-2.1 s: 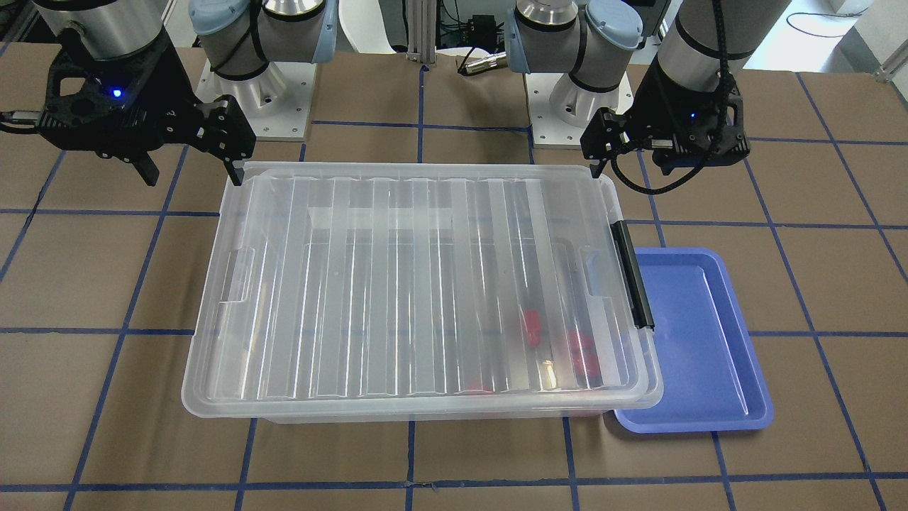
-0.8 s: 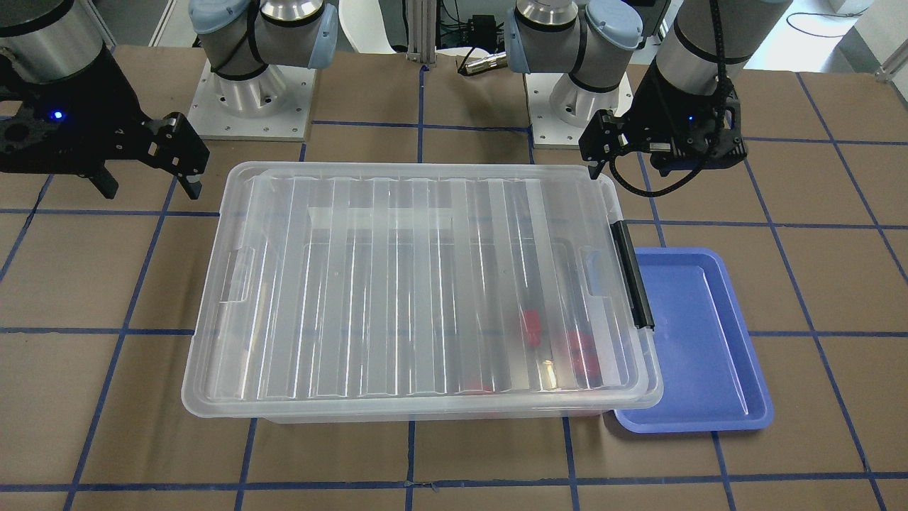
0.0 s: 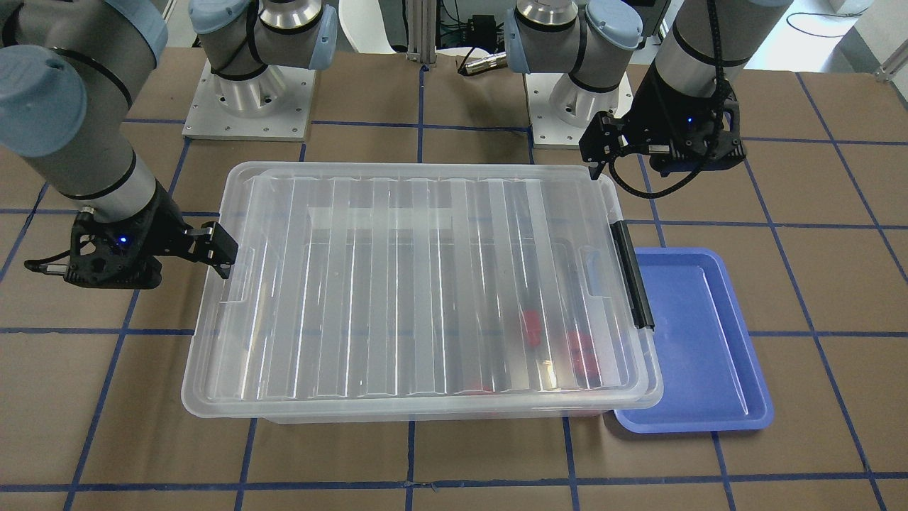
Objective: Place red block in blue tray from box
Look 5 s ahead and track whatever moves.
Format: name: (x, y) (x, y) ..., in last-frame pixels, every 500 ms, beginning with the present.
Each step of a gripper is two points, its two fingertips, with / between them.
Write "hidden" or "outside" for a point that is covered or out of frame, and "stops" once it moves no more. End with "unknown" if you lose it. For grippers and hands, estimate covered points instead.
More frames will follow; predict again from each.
clear plastic box lid: (421, 285) (406, 285) (383, 285) (350, 284) (320, 282) (290, 280) (267, 277) (258, 275) stops
robot's left gripper: (657, 173)/(594, 175) (657, 173)/(594, 175) (657, 173)/(594, 176) (659, 177)/(595, 180) (661, 195)/(598, 199) (655, 210)/(593, 213) (630, 231)/(572, 233) (593, 253)/(545, 255) (578, 280)/(534, 281) (562, 306)/(526, 308) (550, 318)/(515, 321)
robot's right gripper: (229, 278)/(167, 278) (226, 287)/(164, 287) (188, 294)/(125, 292) (155, 294)/(92, 291) (125, 292)/(62, 289) (90, 285)/(25, 285) (65, 277)/outside (59, 273)/outside (21, 225)/outside (28, 172)/outside (153, 181)/(74, 177)

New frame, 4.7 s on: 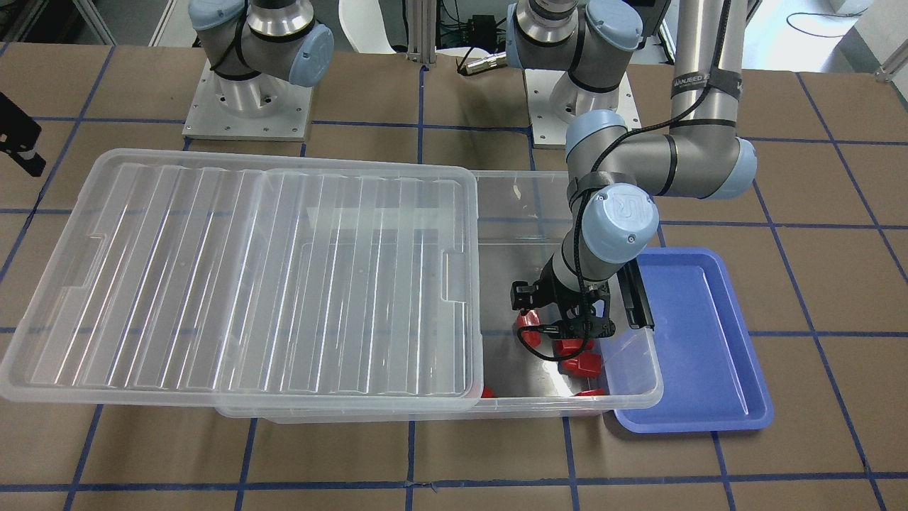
red block: (529, 328) (532, 329) (535, 331) (555, 327) (630, 306) (691, 297) (715, 305) (708, 323) (697, 329) (684, 333) (675, 335)
robot's left gripper: (554, 312)/(519, 314) (548, 320)/(514, 323) (538, 325)/(520, 326) (553, 324)/(534, 325) (612, 293)/(589, 295) (709, 286)/(686, 286) (733, 303)/(712, 303) (699, 318)/(681, 318) (685, 324)/(668, 324) stops
robot's right gripper: (75, 175)/outside (184, 181)/(106, 177) (196, 186)/(119, 182) (197, 188)/(120, 184) (201, 190)/(125, 185) (197, 195)/(120, 190) (94, 207)/(12, 205) outside (13, 243)/outside (37, 253)/outside (57, 256)/outside

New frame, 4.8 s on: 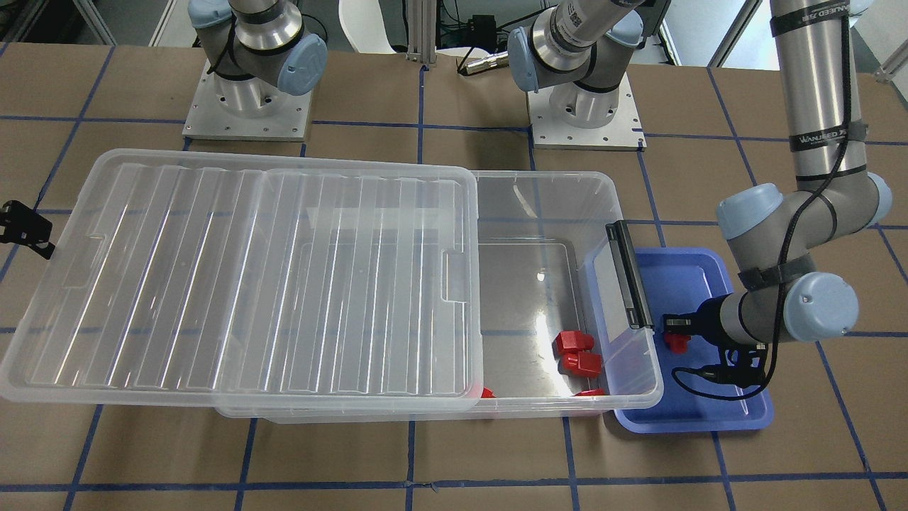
clear plastic box lid: (258, 275) (279, 278) (305, 281) (392, 285) (407, 285) (418, 285) stops
robot's left gripper: (680, 328)/(663, 327) (688, 329)/(659, 328) (722, 329)/(673, 328) (756, 296)/(698, 294) (714, 220)/(647, 218) (670, 188)/(603, 183) (655, 182)/(590, 175) (657, 178)/(592, 171) stops
robot's right gripper: (49, 254)/outside (75, 259)/(9, 266) (125, 269)/(60, 274) (181, 276)/(117, 277) (193, 277)/(129, 279) (202, 277)/(137, 281) (175, 265)/(102, 268) (158, 205)/(78, 207) (223, 199)/(144, 196) (236, 199)/(158, 196) (237, 199)/(160, 197)

